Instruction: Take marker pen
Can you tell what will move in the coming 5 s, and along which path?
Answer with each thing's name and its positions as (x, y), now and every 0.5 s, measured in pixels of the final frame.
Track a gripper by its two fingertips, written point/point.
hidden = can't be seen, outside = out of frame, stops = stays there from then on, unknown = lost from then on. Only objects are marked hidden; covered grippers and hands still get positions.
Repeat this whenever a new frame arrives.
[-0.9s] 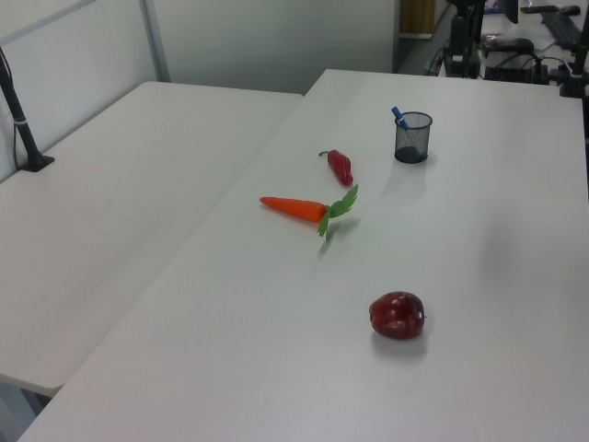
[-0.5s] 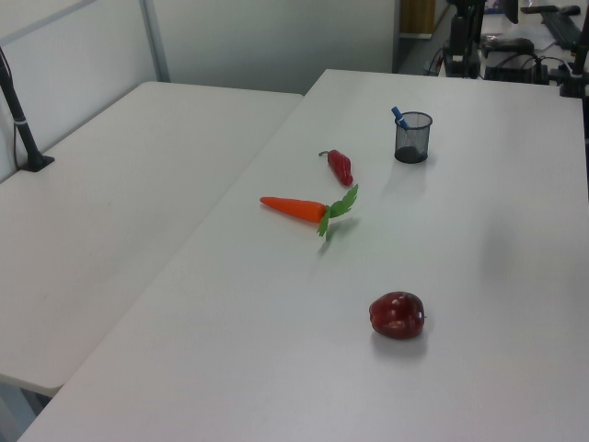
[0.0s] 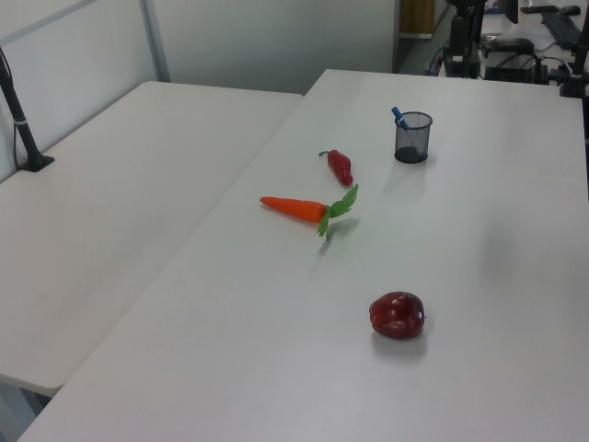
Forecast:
blue and white marker pen: (407, 132) (407, 132) (407, 132) (407, 132) (407, 132) (407, 132) (407, 132) (407, 132) (407, 131) (407, 117) (412, 91)
gripper: (464, 56)/(456, 73) (472, 49)/(461, 66) (477, 38)/(464, 54) (454, 42)/(439, 58) (423, 69)/(409, 86) (412, 90)/(398, 107) (402, 103)/(392, 116) (396, 111)/(391, 117) (394, 112)/(392, 115) (393, 96)/(390, 99) (397, 57)/(394, 60)

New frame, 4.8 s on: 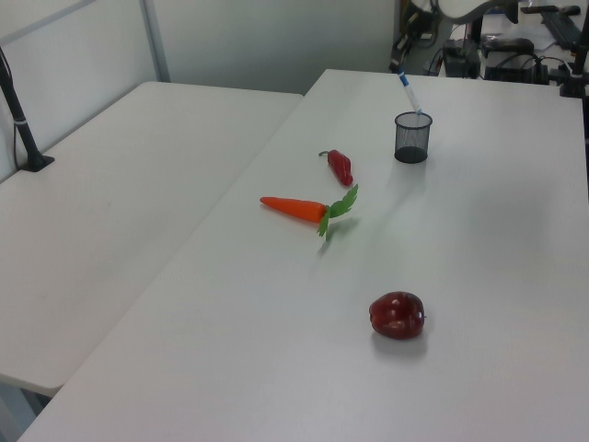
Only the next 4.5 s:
blue and white marker pen: (410, 92) (415, 90) (428, 132) (439, 171) (431, 205) (423, 222) (419, 231) stops
gripper: (395, 68)/(392, 71) (400, 61)/(397, 64) (399, 111)/(397, 115) (411, 155)/(409, 159) (400, 192)/(398, 196) (395, 208)/(393, 213) (396, 195)/(390, 214) (392, 171)/(383, 196) (422, 108)/(411, 130) (459, 66)/(450, 86)

